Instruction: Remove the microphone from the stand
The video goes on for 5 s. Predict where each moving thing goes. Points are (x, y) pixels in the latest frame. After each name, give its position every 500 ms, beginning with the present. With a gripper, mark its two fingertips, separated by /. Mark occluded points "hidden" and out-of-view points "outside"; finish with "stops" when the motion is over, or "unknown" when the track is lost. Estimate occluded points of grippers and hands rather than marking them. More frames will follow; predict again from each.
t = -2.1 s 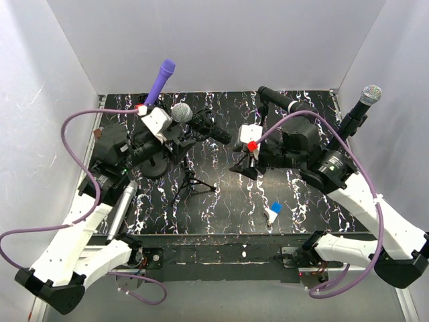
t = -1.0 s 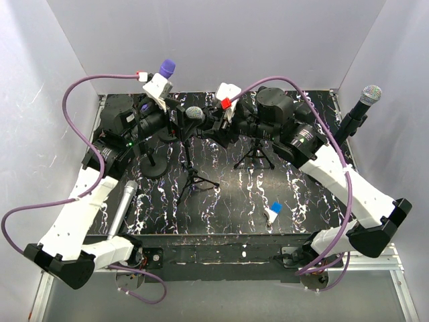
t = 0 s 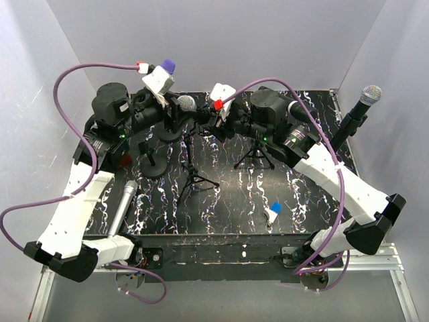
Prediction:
black microphone with silver mesh head: (198, 115) (181, 109) (164, 104) (163, 105) (162, 99) (161, 91) (147, 79) hidden hidden hidden hidden
robot's left gripper: (183, 98)/(195, 109) (152, 75)/(168, 86) (145, 82)/(162, 94) (148, 84)/(163, 97) (143, 86)/(169, 106) (168, 86)/(177, 93) (134, 71)/(146, 82) (102, 167)/(111, 174) (98, 189)/(107, 192) (102, 194)/(112, 197) (104, 198)/(116, 201)
robot's right gripper: (203, 125)/(210, 110) (203, 125)/(211, 109) (192, 127)/(199, 104) (161, 129)/(165, 112) (158, 120)/(162, 109) (158, 118)/(162, 106) (190, 135)/(201, 110) (198, 135)/(208, 113) stops

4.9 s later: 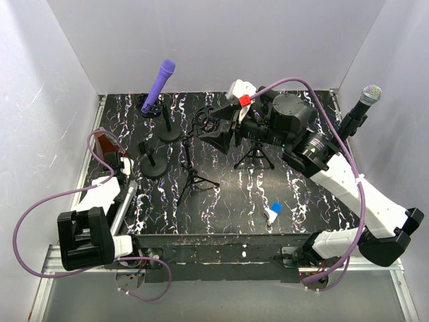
black tripod stand with shock mount: (197, 154) (197, 154) (197, 154) (197, 154) (196, 149) (192, 143) (189, 142) (187, 142) (186, 142) (186, 142) (190, 142)
silver microphone: (123, 209) (137, 210) (147, 211) stops
robot's left gripper: (104, 197)/(114, 200) (104, 198)/(120, 202) (107, 147)/(131, 154) (179, 134)/(189, 153) (192, 139)/(197, 146) (185, 130)/(193, 132) (178, 129)/(186, 127) (177, 128)/(185, 127) (177, 128)/(184, 126) (176, 128)/(184, 126) (180, 130)/(187, 127)
robot's right gripper: (200, 135)/(209, 114) (199, 135)/(208, 114) (218, 136)/(229, 113) (240, 173)/(251, 153) (229, 175)/(239, 157) (211, 172)/(218, 162) (197, 165)/(203, 160) (193, 162)/(199, 159) (193, 163)/(198, 161) (192, 159)/(195, 158) (200, 163)/(200, 158)

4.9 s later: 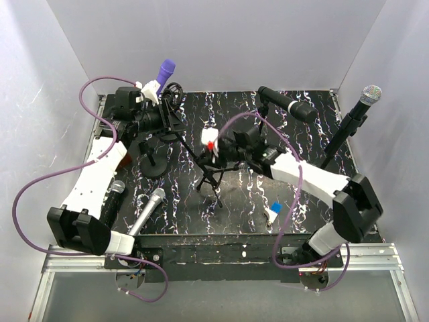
robot's right gripper: (199, 162)/(199, 157) (205, 171)/(202, 153) (199, 160)/(207, 144) (200, 161)/(211, 153) (216, 161)/(225, 156) (202, 149)/(208, 141) (202, 153)/(207, 148) (203, 153)/(205, 150) (207, 164)/(206, 159) (202, 168)/(201, 163) (195, 155)/(198, 133)

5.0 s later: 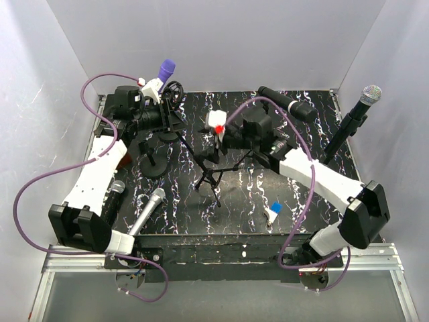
black tripod stand with shock mount: (190, 142) (190, 142) (190, 142) (190, 141) (190, 139) (190, 137) (195, 131) (203, 135) (204, 137) (206, 142) (207, 147)
robot's left gripper: (181, 127)/(187, 126) (181, 127)/(187, 126) (180, 126)/(187, 125) (180, 126)/(187, 125) (180, 126)/(187, 125) (181, 124)/(187, 123) (185, 109)/(192, 111) (191, 119)/(204, 130) (189, 111)/(204, 128) (197, 119)/(202, 125) (193, 131)/(203, 142)
robot's right gripper: (195, 153)/(198, 132) (195, 158)/(203, 148) (210, 167)/(218, 160) (200, 155)/(209, 147) (199, 154)/(208, 148) (209, 164)/(218, 158) (213, 165)/(219, 153) (219, 172)/(224, 159) (223, 172)/(228, 157) stops

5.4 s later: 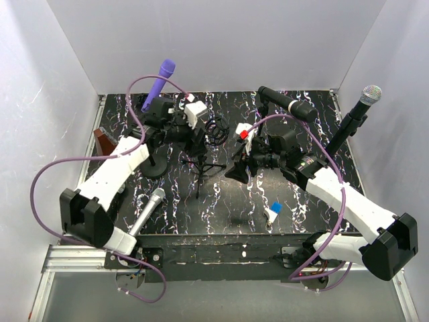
black tripod stand with shock mount: (208, 151) (208, 145) (216, 122) (215, 111) (216, 102) (216, 101) (214, 113) (212, 121) stops
robot's left gripper: (197, 139)/(207, 151) (204, 141)/(209, 147) (220, 111)/(225, 116) (221, 93)/(228, 97) (223, 78)/(230, 82) (217, 84)/(224, 87) (205, 88)/(218, 94) (198, 102)/(217, 114) (252, 108)/(261, 128) (262, 111)/(272, 124) (265, 110)/(269, 115)
robot's right gripper: (225, 174)/(231, 159) (228, 172)/(234, 157) (233, 173)/(240, 158) (238, 178)/(245, 162) (240, 180)/(247, 165) (238, 177)/(246, 161) (239, 176)/(246, 161) (243, 179)/(250, 163) (258, 197)/(267, 180) (265, 201)/(276, 185) (273, 170)/(292, 156)

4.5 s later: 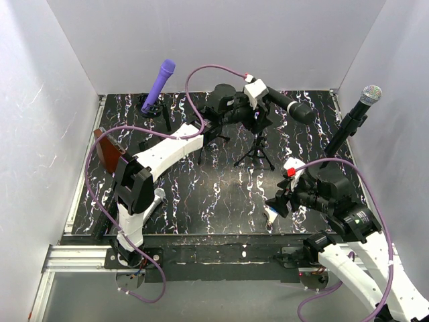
black microphone with white ring: (289, 105) (288, 105) (288, 105) (289, 105) (296, 109) (307, 120) (288, 136) (262, 145) (253, 139) (255, 131) (193, 140)
robot's left gripper: (263, 110)/(272, 122) (265, 110)/(269, 115) (265, 111)/(269, 114) (266, 111)/(269, 115) (265, 111)/(268, 115) (260, 107)/(271, 120) (249, 112)/(257, 138) (252, 130)/(253, 151) (248, 137)/(249, 157) (255, 138)/(255, 145) (190, 140)/(196, 147)
robot's right gripper: (265, 201)/(276, 185) (275, 163)/(295, 149) (285, 129)/(311, 117) (282, 116)/(306, 105) (293, 108)/(308, 102) (317, 120)/(334, 110) (288, 140)/(300, 127) (261, 144)/(267, 130) (255, 137)/(261, 123) (253, 132)/(266, 112) (269, 165)/(282, 145)

